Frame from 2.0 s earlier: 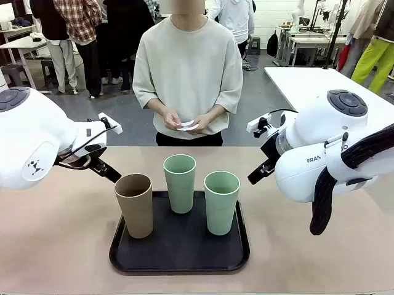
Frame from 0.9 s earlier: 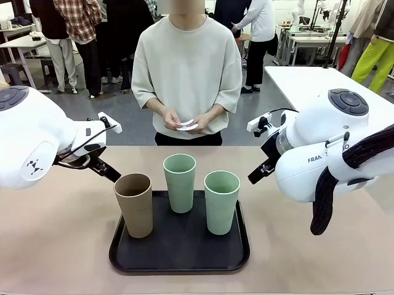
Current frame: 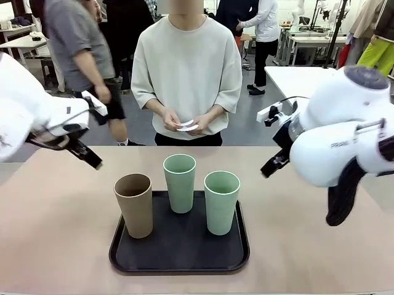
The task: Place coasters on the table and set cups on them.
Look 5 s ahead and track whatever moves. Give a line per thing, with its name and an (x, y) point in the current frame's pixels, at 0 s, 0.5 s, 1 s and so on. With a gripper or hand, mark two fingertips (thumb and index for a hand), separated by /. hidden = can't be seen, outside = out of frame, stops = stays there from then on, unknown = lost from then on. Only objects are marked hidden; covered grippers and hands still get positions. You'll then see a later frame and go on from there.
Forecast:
white scalloped coaster: (184, 123) (185, 123) (185, 123) (185, 123) (186, 124) (186, 124) (176, 124) (126, 129) (76, 167) (73, 172) (72, 173)
hand on the left: (180, 123)/(182, 127) (181, 123)/(183, 127) (181, 122)/(183, 126) (181, 122)/(183, 126) (182, 123)/(183, 126) (181, 123)/(183, 127) (170, 123)/(172, 126) (120, 127)/(121, 130) (86, 158)/(78, 154) (143, 137)/(140, 140) (177, 128)/(176, 136)
robot's left gripper: (99, 167)/(79, 152) (38, 202)/(21, 182) (35, 205)/(18, 186) (31, 168)/(31, 174) outside/(2, 166) outside stops
robot's right gripper: (287, 159)/(266, 174) (339, 176)/(314, 195) (348, 178)/(321, 198) (357, 176)/(339, 167) (385, 170)/(375, 145) outside/(386, 147) outside/(389, 149) stops

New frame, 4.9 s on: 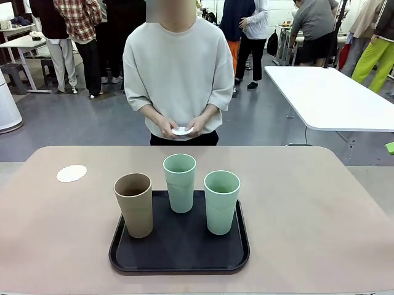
white scalloped coaster: (182, 131) (181, 132) (180, 132) (187, 130) (194, 128) (197, 126) stops
white scalloped coaster: (182, 132) (181, 133) (180, 133) (187, 130) (194, 128) (197, 127) stops
hand on the left: (177, 127)/(176, 136) (178, 131)/(174, 136) (177, 131)/(174, 136) (183, 129)/(180, 134) (189, 126)/(186, 131) (191, 125)/(188, 130) stops
hand on the right: (186, 128)/(187, 136) (185, 130)/(186, 136) (184, 130)/(185, 136) (191, 129)/(191, 135) (197, 127)/(197, 133) (200, 126)/(199, 133) stops
robot's left gripper: outside outside outside/(1, 156) (32, 162)/(40, 147) (37, 190)/(53, 162) (35, 186)/(52, 159) (55, 185)/(77, 164) (72, 199)/(91, 175) (93, 197)/(105, 172) (96, 198)/(108, 173) (96, 203)/(110, 179)

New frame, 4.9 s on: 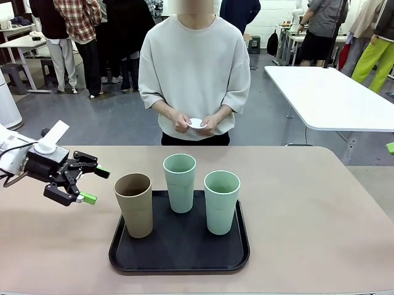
brown cup: (135, 205) (135, 205) (136, 204) (136, 204) (139, 204) (142, 204) (143, 204) (143, 204) (141, 205) (138, 206) (136, 207)
robot's left gripper: (96, 201)/(110, 177) (99, 210)/(113, 186) (110, 210)/(122, 186) (118, 210)/(129, 187) (125, 215)/(137, 192) (129, 219)/(140, 196) (129, 219)/(141, 196) (129, 220)/(141, 197) (126, 226)/(140, 203) (125, 228)/(140, 204) (133, 232)/(148, 208)

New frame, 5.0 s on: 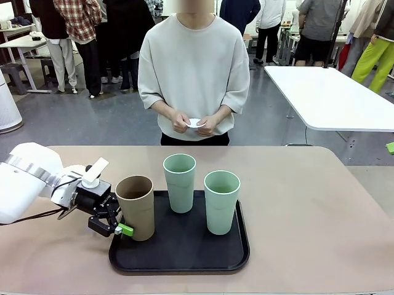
brown cup: (136, 207) (138, 204) (128, 190) (101, 144) (87, 120) (81, 123) (72, 126) (63, 129) (57, 134) (53, 142) (60, 146)
robot's left gripper: (133, 232)/(148, 208) (152, 219)/(154, 215) (140, 222)/(152, 202) (109, 161)/(116, 144) (97, 141)/(102, 127) (96, 136)/(101, 123) (72, 123)/(83, 113) (70, 137)/(79, 124) (59, 156)/(70, 143) (58, 158)/(69, 146) (65, 160)/(75, 147)

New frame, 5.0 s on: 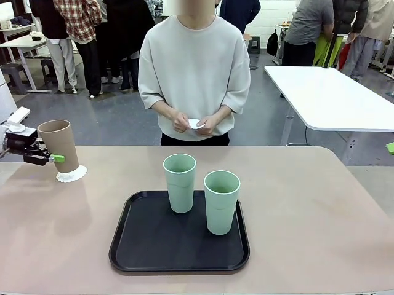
robot's left gripper: (65, 160)/(75, 147) (69, 160)/(76, 148) (69, 163)/(78, 151) (66, 167)/(76, 153) (61, 168)/(72, 154) (54, 168)/(66, 154) (28, 159)/(41, 144) (9, 142)/(27, 119) (28, 148)/(46, 122) (13, 148)/(34, 128) (12, 151)/(34, 130)

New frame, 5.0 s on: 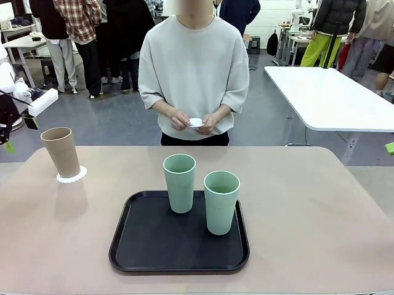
white scalloped coaster: (195, 122) (195, 124) (195, 124) (195, 124) (196, 123) (198, 126) (194, 142) (186, 170) stops
white scalloped coaster: (195, 124) (195, 125) (196, 125) (196, 125) (197, 125) (200, 126) (204, 125) (205, 122) (199, 122) (190, 122) (183, 123)
hand on the left: (189, 121)/(190, 125) (191, 122)/(189, 125) (191, 121)/(190, 125) (191, 120)/(191, 124) (192, 120)/(191, 124) (196, 122)/(196, 126) (191, 137)/(190, 140) (181, 159)/(175, 161) (189, 135)/(186, 140) (188, 121)/(187, 127) (181, 123)/(180, 127)
hand on the right: (203, 122)/(197, 128) (203, 122)/(196, 128) (203, 122)/(196, 128) (203, 122)/(196, 128) (204, 122)/(198, 128) (207, 124)/(203, 130) (211, 124)/(207, 129) (213, 121)/(207, 126) (205, 121)/(200, 126) (194, 122)/(192, 127) (187, 124)/(187, 128)
robot's left gripper: (12, 151)/(34, 130) (12, 151)/(34, 130) (16, 156)/(27, 146) (21, 142)/(30, 140) (15, 129)/(23, 152) outside outside stops

